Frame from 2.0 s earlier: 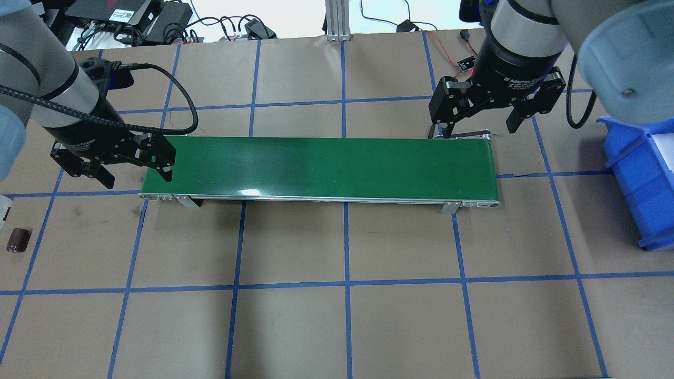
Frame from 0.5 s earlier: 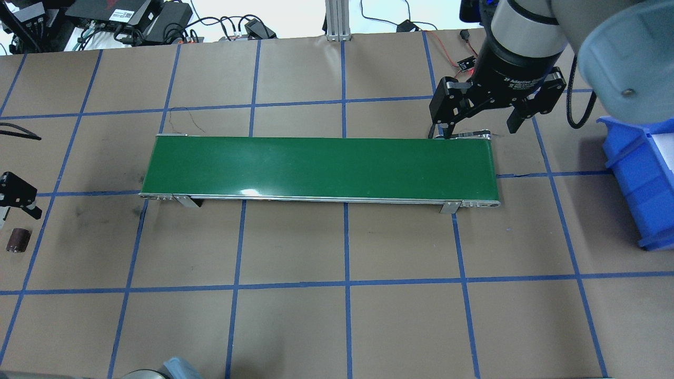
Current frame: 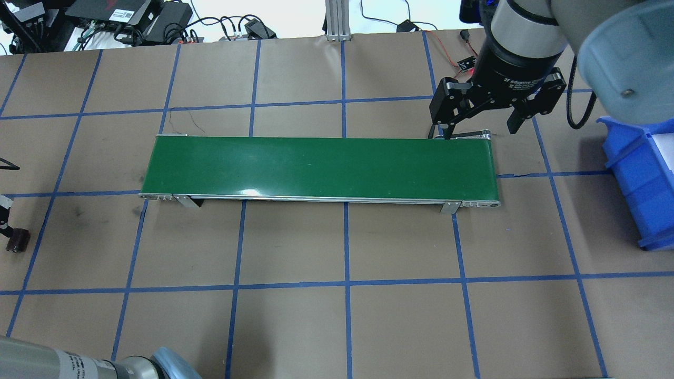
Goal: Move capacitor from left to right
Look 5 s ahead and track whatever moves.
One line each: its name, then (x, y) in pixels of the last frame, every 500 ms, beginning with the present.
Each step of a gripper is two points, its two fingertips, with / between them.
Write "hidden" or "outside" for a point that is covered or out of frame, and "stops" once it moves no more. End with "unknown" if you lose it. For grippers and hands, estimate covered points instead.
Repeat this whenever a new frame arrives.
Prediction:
dark cylindrical capacitor: (18, 240) (18, 240) (18, 240) (18, 240) (18, 240) (18, 240) (16, 234) (12, 222) (37, 191) (93, 140) (119, 147)
robot's left gripper: outside/(9, 234) outside/(11, 239) outside/(22, 242) outside/(22, 245) outside/(23, 247) (2, 250)/(24, 248) (8, 248)/(27, 247) (8, 241)/(21, 240) (18, 188)/(33, 190) (86, 141)/(101, 146) (133, 148)/(146, 150)
robot's right gripper: (448, 134)/(507, 129) (448, 134)/(507, 129) (448, 135)/(507, 130) (452, 136)/(512, 130) (452, 136)/(512, 128) (452, 130)/(512, 122) (455, 129)/(514, 122) (460, 129)/(519, 123) stops

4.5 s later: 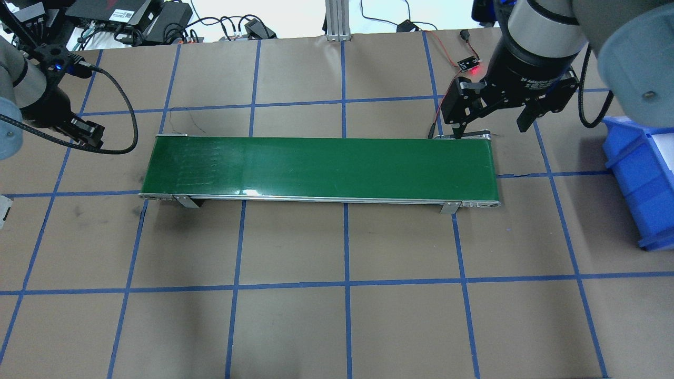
dark cylindrical capacitor: (93, 140) (119, 147) (146, 155) (170, 160) (187, 160) (204, 160) (226, 160) (249, 160) (266, 160) (283, 161) (302, 161)
robot's left gripper: (86, 141)/(101, 146) (133, 148)/(146, 150) (155, 159)/(168, 159) (158, 163)/(171, 163) (150, 163)/(188, 162) (128, 158)/(174, 159) (102, 156)/(153, 158) (97, 155)/(148, 158) (97, 156)/(148, 159) (96, 161)/(148, 162) (99, 161)/(154, 163)
robot's right gripper: (458, 133)/(517, 127) (458, 133)/(517, 127) (458, 133)/(517, 127) (458, 132)/(517, 126) (459, 132)/(518, 126) (453, 132)/(509, 125) (424, 133)/(469, 128) (420, 146)/(462, 145) (419, 153)/(459, 156) (424, 156)/(462, 160) (429, 157)/(467, 159)

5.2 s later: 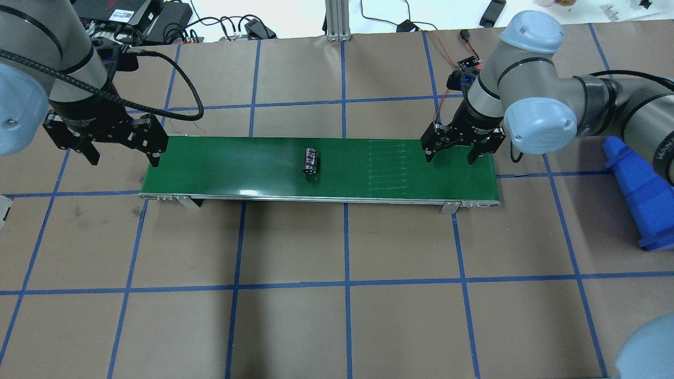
dark cylindrical capacitor: (311, 161) (329, 161) (347, 161) (365, 162) (384, 162) (403, 162) (420, 163) (440, 164) (460, 160) (529, 122) hidden
robot's left gripper: (99, 161)/(155, 163) (103, 161)/(158, 163) (120, 164)/(172, 163) stops
robot's right gripper: (429, 158)/(468, 160) (429, 159)/(467, 161) (427, 160)/(466, 161) (426, 158)/(464, 160) (418, 154)/(457, 156) (410, 156)/(448, 157) (413, 159)/(451, 160) (424, 165)/(457, 163) (451, 159)/(465, 158) (519, 120)/(533, 117) (637, 111)/(650, 105)

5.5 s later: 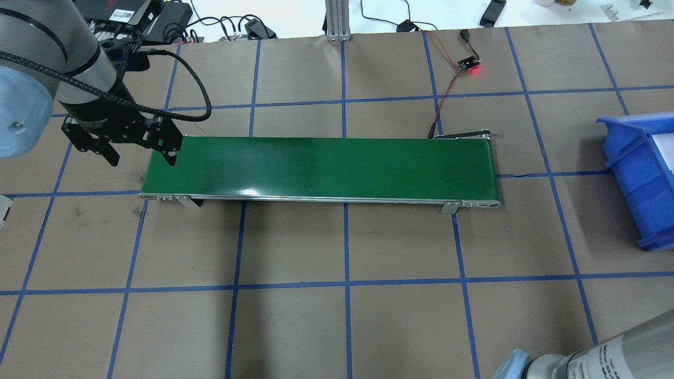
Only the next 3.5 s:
robot's right gripper: outside outside outside (638, 112)/outside (523, 123)/(575, 105) (456, 134)/(513, 124) stops

